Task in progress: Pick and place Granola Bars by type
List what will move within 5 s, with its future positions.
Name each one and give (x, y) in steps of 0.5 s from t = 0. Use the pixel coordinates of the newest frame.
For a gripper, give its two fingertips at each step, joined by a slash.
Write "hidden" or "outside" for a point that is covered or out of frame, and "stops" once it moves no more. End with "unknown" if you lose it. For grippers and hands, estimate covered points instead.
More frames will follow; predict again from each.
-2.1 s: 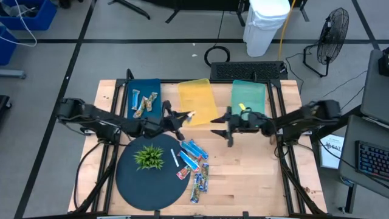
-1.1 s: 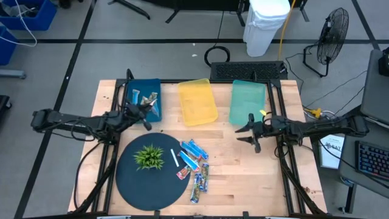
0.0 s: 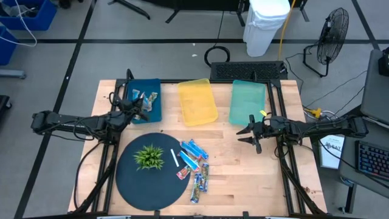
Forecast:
blue wrapped granola bar: (191, 150) (191, 150) (191, 150) (191, 150) (191, 150) (191, 151) (192, 151) (193, 151) (194, 150) (196, 136) (197, 115)
robot's left gripper: (142, 96)/(144, 97) (137, 94)/(142, 95) (149, 102)/(155, 107) (160, 118)/(161, 124) (174, 137)/(174, 143) (195, 148)/(192, 157) (196, 148)/(194, 156) (195, 149)/(193, 156) (196, 154)/(195, 155) (197, 139)/(197, 139) (201, 115)/(201, 115)

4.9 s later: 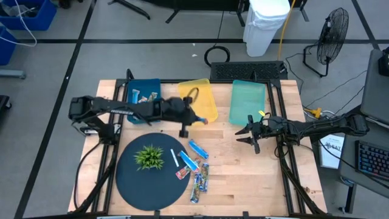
blue wrapped granola bar: (198, 119) (194, 105) (193, 103) (194, 100) (193, 86) (194, 92) (195, 93) (198, 97) stops
robot's left gripper: (201, 120)/(201, 120) (196, 103)/(196, 103) (196, 104)/(196, 104) (196, 100)/(196, 100) (194, 86)/(194, 86) (196, 90)/(196, 90) (196, 89)/(197, 91) (190, 108)/(191, 114) (186, 155)/(184, 159) (184, 169)/(183, 172) (187, 161)/(185, 163)
robot's right gripper: (237, 140)/(236, 135) (237, 138)/(236, 134) (240, 131)/(240, 127) (241, 129)/(241, 125) stops

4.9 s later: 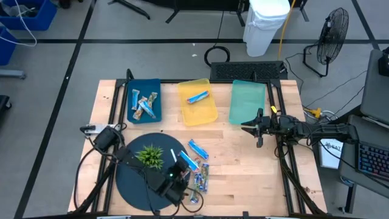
blue wrapped granola bar: (188, 161) (190, 162) (191, 161) (191, 159) (187, 126) (182, 92) (188, 77) (201, 89) (185, 90) (168, 92) (162, 93)
robot's left gripper: (187, 161)/(185, 163) (190, 159)/(187, 163) (190, 156)/(187, 161) (189, 156)/(189, 156) (182, 122)/(182, 122) (165, 72)/(166, 72) (189, 85)/(189, 85) (208, 89)/(208, 90) (186, 89)/(186, 89) (161, 93)/(161, 93) (163, 97)/(163, 97)

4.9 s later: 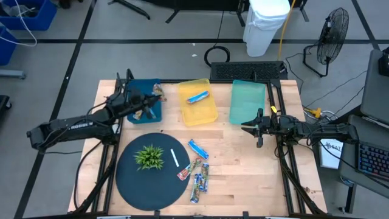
blue wrapped granola bar: (159, 92) (173, 97) (185, 101) (188, 105) (190, 110) (192, 113) (194, 114) (196, 116) stops
robot's left gripper: (161, 96)/(161, 96) (171, 102)/(171, 102) (188, 103)/(188, 103) (193, 109)/(193, 109) (190, 114)/(190, 114) (190, 112)/(191, 114) (193, 117)/(193, 120) (185, 158)/(185, 162) (186, 166)/(187, 169) (187, 167)/(188, 171) (187, 171)/(188, 174)

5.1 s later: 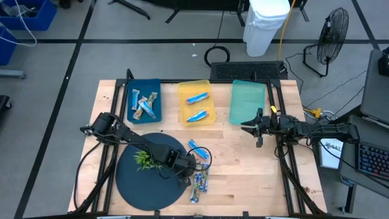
granola bar with red end: (189, 169) (190, 168) (192, 165) (196, 149) (197, 139) (199, 129) (182, 116) (161, 99) (162, 97) (178, 99) (191, 99)
robot's left gripper: (188, 171)/(189, 174) (187, 168)/(188, 171) (191, 166)/(191, 167) (193, 151)/(193, 151) (194, 129)/(194, 129) (200, 133)/(200, 133) (183, 116)/(183, 116) (163, 99)/(163, 99) (159, 91)/(159, 91) (181, 104)/(181, 104) (195, 99)/(195, 99)

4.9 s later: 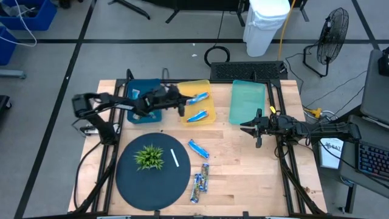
robot's left gripper: (193, 99)/(193, 99) (194, 95)/(195, 96) (194, 95)/(197, 98) (197, 110)/(198, 115) (186, 125)/(187, 132) (165, 121)/(165, 127) (158, 123)/(158, 129) (155, 123)/(156, 129) (155, 118)/(156, 124) stops
robot's right gripper: (240, 129)/(240, 126) (240, 129)/(240, 126) (240, 129)/(240, 126) (240, 129)/(240, 126) (240, 129)/(240, 126) (240, 129)/(240, 126) (240, 129)/(240, 126) (240, 128)/(240, 125) (240, 128)/(240, 125) (239, 137)/(238, 134) (211, 172)/(210, 168)

